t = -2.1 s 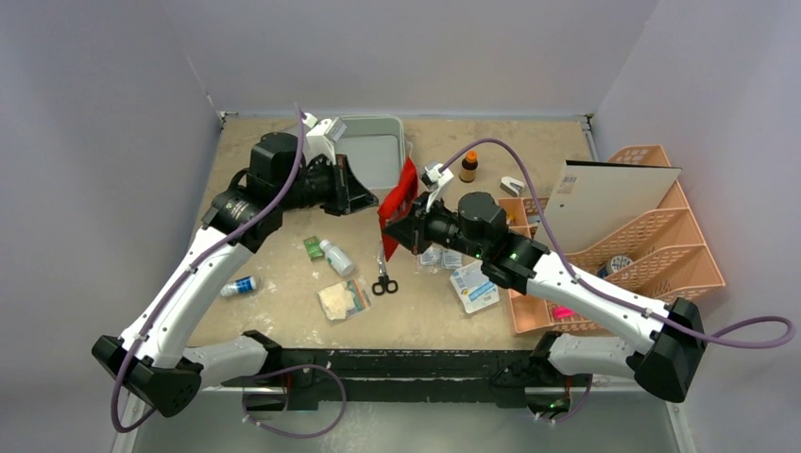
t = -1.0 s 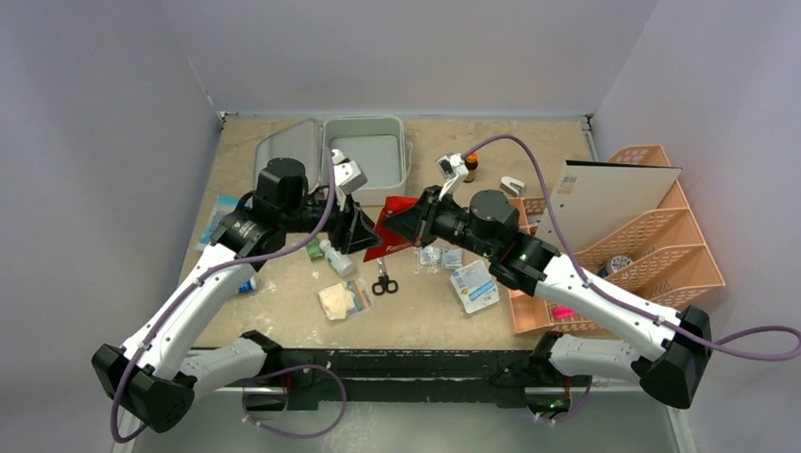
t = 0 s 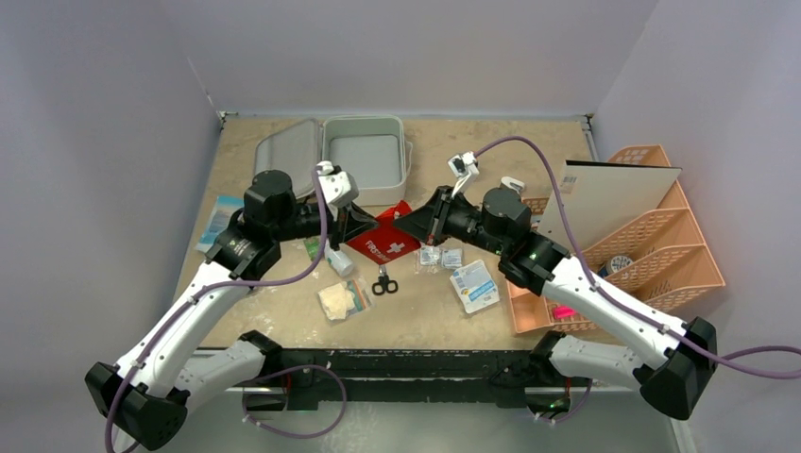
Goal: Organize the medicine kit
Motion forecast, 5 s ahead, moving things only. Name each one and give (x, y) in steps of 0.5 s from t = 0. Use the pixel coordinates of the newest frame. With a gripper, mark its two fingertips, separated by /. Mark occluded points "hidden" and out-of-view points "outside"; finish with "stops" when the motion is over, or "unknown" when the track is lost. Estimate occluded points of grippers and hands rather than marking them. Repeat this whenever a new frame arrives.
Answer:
red first aid pouch: (387, 234) (388, 238) (392, 243) (392, 245) (392, 247) (399, 237) (398, 246) (399, 247) (397, 236) (393, 224) (387, 224)
robot's left gripper: (379, 220)/(379, 222) (380, 223)/(380, 225) (382, 221)/(388, 228) (391, 212)/(399, 213) (394, 216)/(395, 216) (387, 216)/(388, 216) (387, 219)/(388, 220) (377, 216)/(387, 223) (381, 219)/(391, 228) (382, 211)/(392, 220) (390, 209)/(390, 210)

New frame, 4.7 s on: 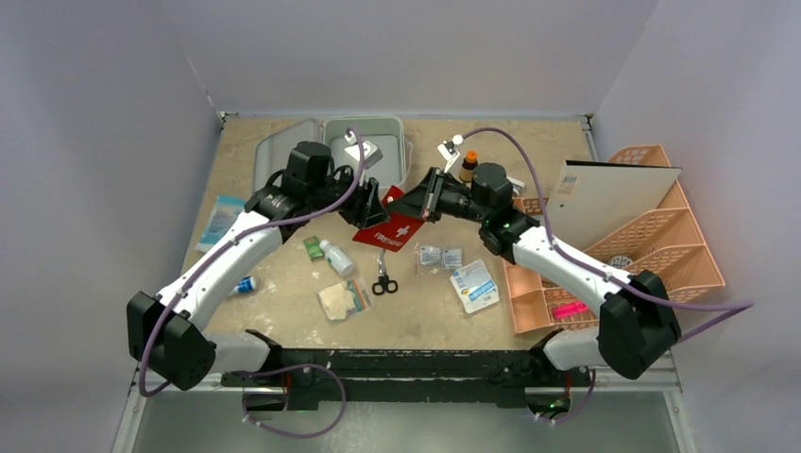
red first aid pouch: (392, 222) (383, 227) (377, 231) (376, 231) (376, 233) (376, 237) (374, 238) (372, 232) (371, 223) (372, 218) (378, 229)
robot's left gripper: (382, 208)/(391, 216) (385, 213)/(386, 213) (386, 211)/(386, 212) (385, 206)/(386, 207) (385, 206)/(386, 207) (386, 209)/(387, 210) (383, 211)/(383, 211) (382, 208)/(383, 209) (380, 207)/(381, 207) (381, 198)/(381, 198) (386, 202)/(387, 203)
robot's right gripper: (385, 208)/(385, 208) (385, 217)/(385, 217) (387, 217)/(387, 217) (403, 211)/(413, 209) (386, 218)/(399, 211) (379, 215)/(391, 208) (388, 211)/(388, 211) (385, 212)/(385, 212) (386, 212)/(386, 212) (390, 223)/(390, 223) (389, 207)/(393, 205)

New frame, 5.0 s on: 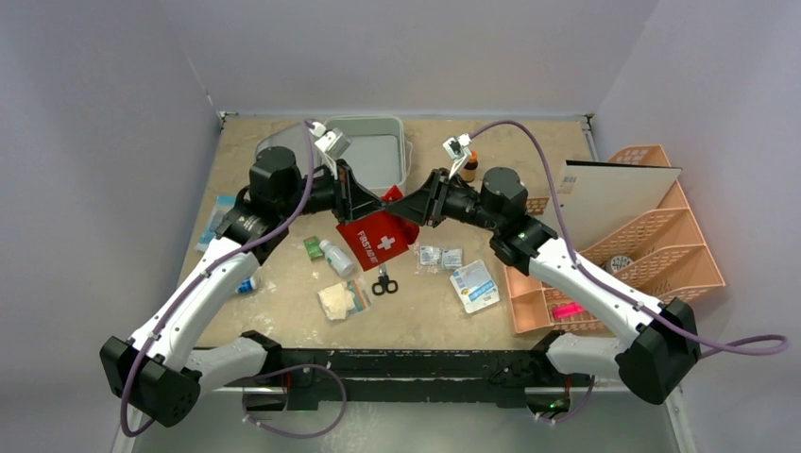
robot's right gripper: (388, 206)/(392, 205) (386, 204)/(389, 204) (392, 207)/(392, 207) (391, 211)/(391, 211) (397, 228)/(397, 228) (402, 206)/(408, 203) (375, 214)/(390, 201) (375, 207)/(388, 195) (394, 202)/(399, 199) (382, 217)/(388, 212) (378, 210)/(385, 207)

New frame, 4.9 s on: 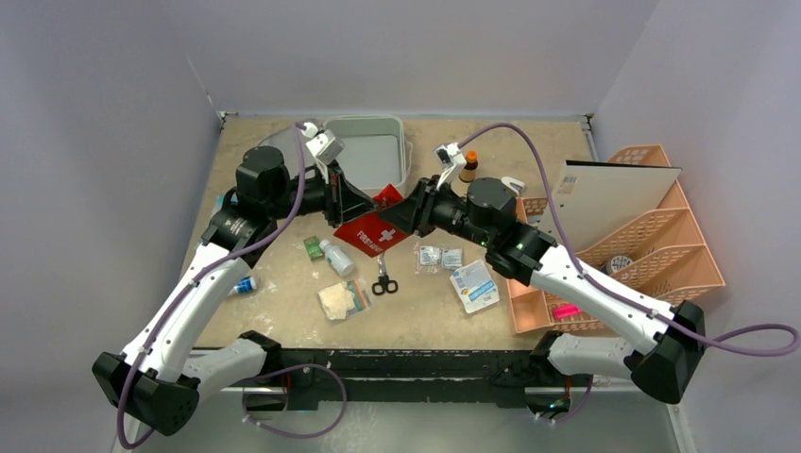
red first aid pouch: (374, 223) (375, 221) (376, 219) (378, 225) (369, 229) (399, 230) (401, 236) (392, 242) (389, 244) (388, 240) (384, 227)
robot's left gripper: (378, 204)/(379, 204) (381, 201)/(382, 202) (378, 198)/(379, 199) (375, 197)/(376, 198) (373, 199)/(374, 199) (372, 183)/(372, 184) (370, 191)/(381, 197) (380, 198)/(392, 202) (386, 206)/(394, 207) (389, 208)/(389, 208) (384, 203)/(384, 203)
robot's right gripper: (379, 212)/(386, 209) (376, 201)/(381, 201) (374, 196)/(375, 197) (376, 193)/(376, 193) (385, 205)/(385, 205) (395, 230)/(395, 230) (391, 220)/(391, 220) (387, 224)/(387, 224) (385, 223)/(386, 223) (386, 223)/(386, 223) (407, 220)/(407, 220)

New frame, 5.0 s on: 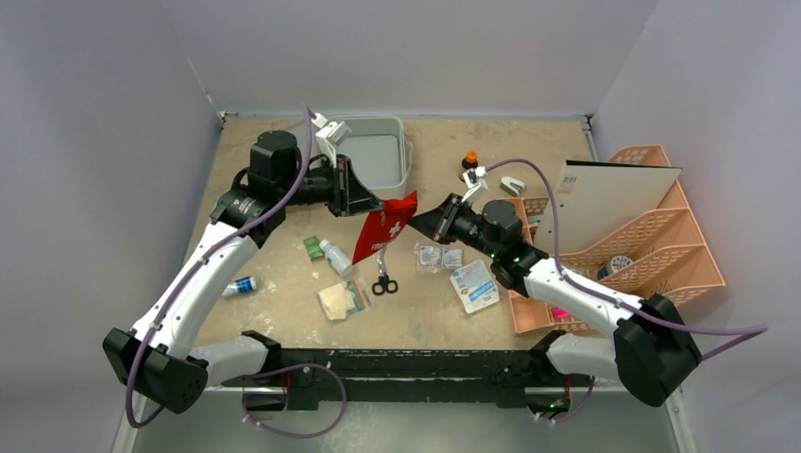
red first aid pouch: (384, 226) (384, 226) (384, 228) (384, 221) (384, 216) (377, 220) (372, 221) (372, 218) (379, 213) (381, 199) (377, 167)
robot's left gripper: (383, 202)/(384, 203) (382, 195)/(383, 195) (386, 197)/(386, 197) (388, 196)/(389, 197) (388, 197)/(389, 197) (381, 199)/(382, 199) (367, 198)/(368, 199) (361, 194)/(362, 195) (365, 198)/(366, 198) (364, 187)/(365, 187) (368, 136)/(369, 136)
robot's right gripper: (408, 220)/(408, 220) (396, 207)/(400, 203) (384, 216)/(390, 207) (377, 220)/(385, 209) (381, 211)/(381, 211) (384, 213)/(384, 213) (403, 206)/(404, 206) (406, 202)/(407, 202) (414, 191)/(414, 191) (420, 191)/(426, 189) (421, 188)/(443, 186)

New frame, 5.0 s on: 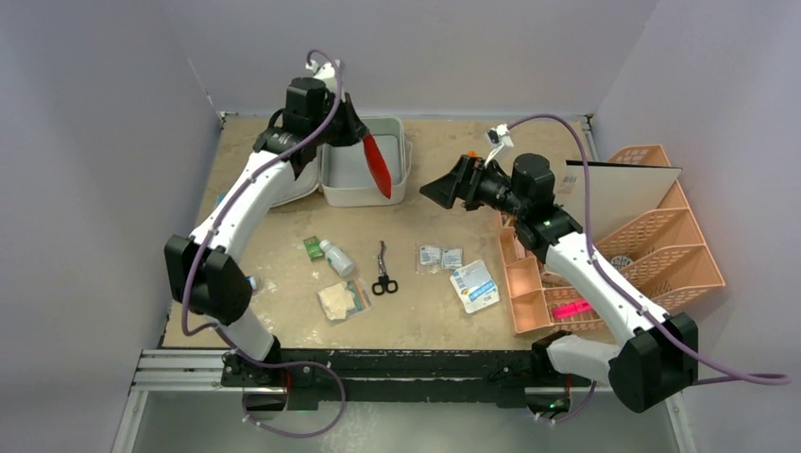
red first aid pouch: (377, 165) (376, 147) (370, 143) (363, 150) (361, 154) (366, 158) (372, 158) stops
robot's left gripper: (367, 130)/(368, 130) (366, 105)/(367, 104) (363, 95)/(364, 95) (355, 151)/(357, 150) (347, 167)/(348, 167) (354, 173)/(355, 173) (361, 175)/(362, 175) (358, 170)/(360, 170) (347, 163)/(352, 163) (351, 156)/(361, 157) (356, 165)/(366, 166)
robot's right gripper: (422, 188)/(443, 187) (424, 196)/(447, 197) (423, 196)/(447, 199) (427, 193)/(453, 194) (429, 191)/(455, 191) (429, 192)/(455, 190) (429, 190)/(455, 189) (429, 190)/(456, 188) stops

